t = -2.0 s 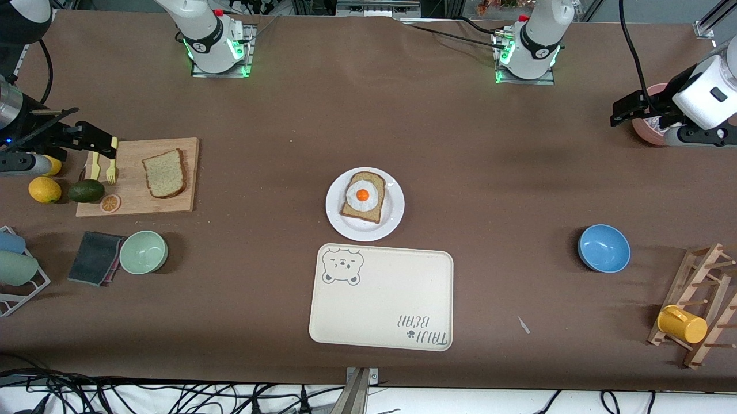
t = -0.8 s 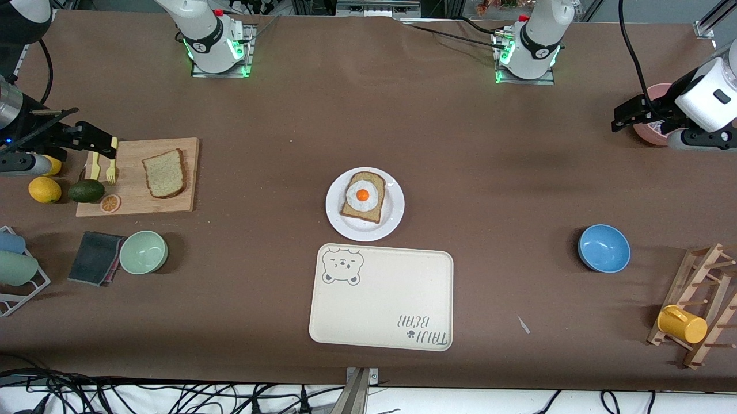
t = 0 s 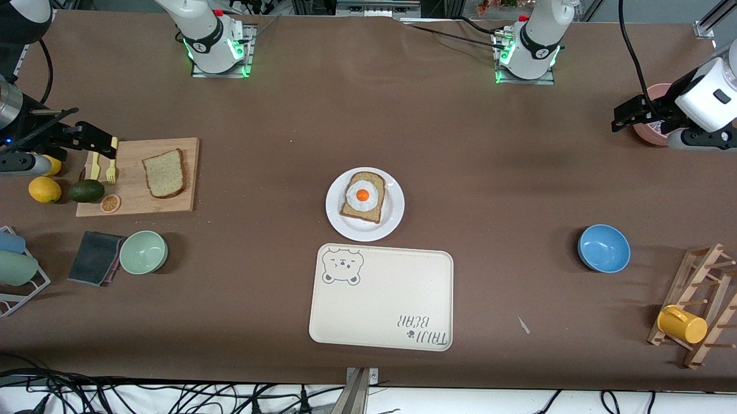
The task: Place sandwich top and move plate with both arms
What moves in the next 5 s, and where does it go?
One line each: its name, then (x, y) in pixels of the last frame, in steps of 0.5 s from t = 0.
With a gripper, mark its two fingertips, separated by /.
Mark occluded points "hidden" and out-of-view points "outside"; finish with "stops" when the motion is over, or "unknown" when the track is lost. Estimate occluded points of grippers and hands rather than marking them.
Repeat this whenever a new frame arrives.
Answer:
robot's right gripper: (68, 156)/(112, 154) (68, 156)/(112, 154) (68, 156)/(112, 154) (88, 166)/(131, 163) (137, 185)/(177, 182) (154, 172)/(189, 171) (167, 173)/(197, 172) (170, 173)/(193, 173) (177, 174)/(181, 174) (196, 177)/(199, 177) (281, 173)/(284, 172)

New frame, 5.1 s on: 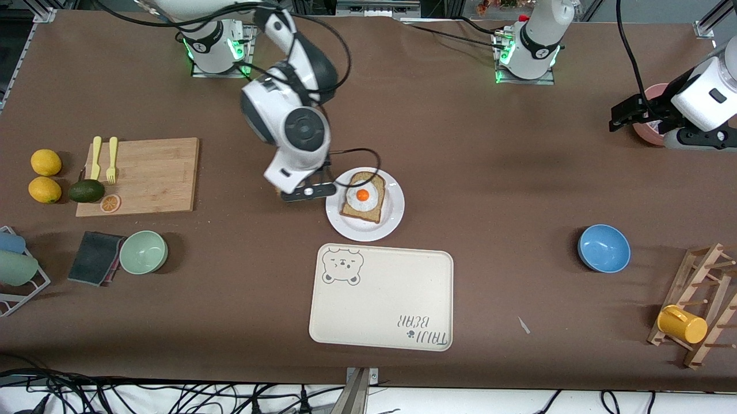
robot's left gripper: (612, 126)/(657, 129) (612, 126)/(657, 129) (612, 126)/(657, 129) (612, 126)/(657, 129) (608, 126)/(653, 129) (608, 126)/(653, 129) (608, 126)/(654, 129) (608, 126)/(653, 129) (602, 142)/(647, 145) (587, 158)/(629, 161) (541, 163)/(580, 170)
robot's right gripper: (299, 170)/(301, 170) (353, 174)/(356, 174) (371, 183)/(374, 182) (360, 189)/(387, 182) (312, 184)/(347, 177) (226, 187)/(265, 182) (118, 150)/(163, 152) (80, 133)/(124, 137) (78, 135)/(122, 138) stops

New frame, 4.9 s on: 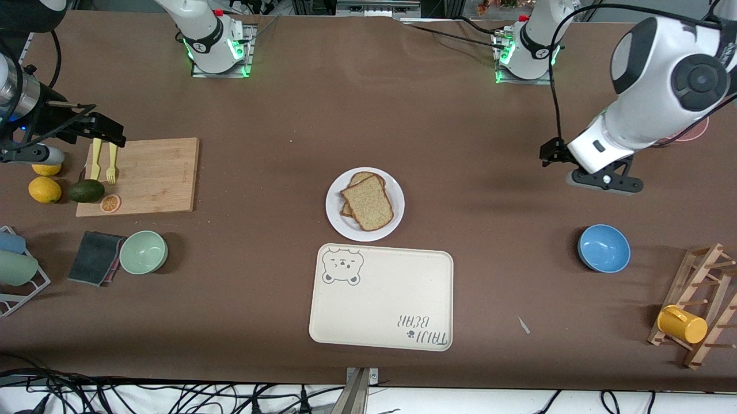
robot's left gripper: (546, 162)/(585, 169) (521, 178)/(556, 184) (489, 188)/(519, 193) (453, 197)/(480, 199) (424, 198)/(447, 197) (399, 193)/(416, 192) (389, 190)/(404, 191) (387, 189)/(398, 189) (389, 189)/(394, 189) (388, 192)/(389, 192) (388, 192)/(389, 192)

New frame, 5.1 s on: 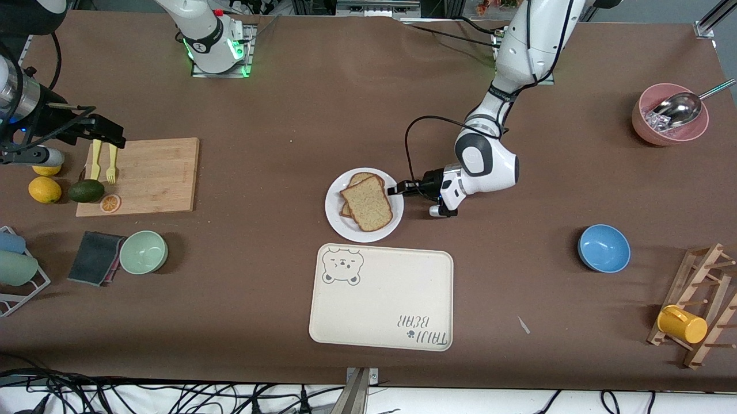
plain bread slice: (367, 204) (370, 213) (371, 228) (374, 256) (372, 283) (364, 286) stops
white round plate: (364, 205) (366, 212) (366, 228) (369, 257) (368, 283) (360, 286) stops
bread slice with fried egg: (363, 197) (365, 205) (364, 219) (365, 247) (365, 274) (357, 277) stops
robot's left gripper: (388, 192)/(389, 192) (390, 200)/(391, 200) (391, 210)/(392, 210) (399, 241)/(399, 241) (388, 263)/(389, 262) (380, 267)/(380, 266) (381, 270)/(390, 266) (390, 260)/(401, 256) (420, 229)/(439, 231) (496, 200)/(515, 206) (550, 166)/(576, 178)

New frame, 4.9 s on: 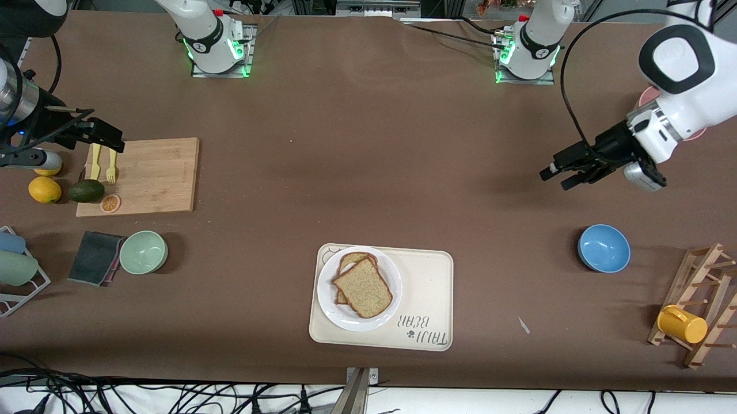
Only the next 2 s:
robot's left gripper: (543, 176)/(563, 186) (577, 138)/(612, 151) (612, 109)/(657, 117) (606, 122)/(652, 127) (607, 123)/(653, 127)

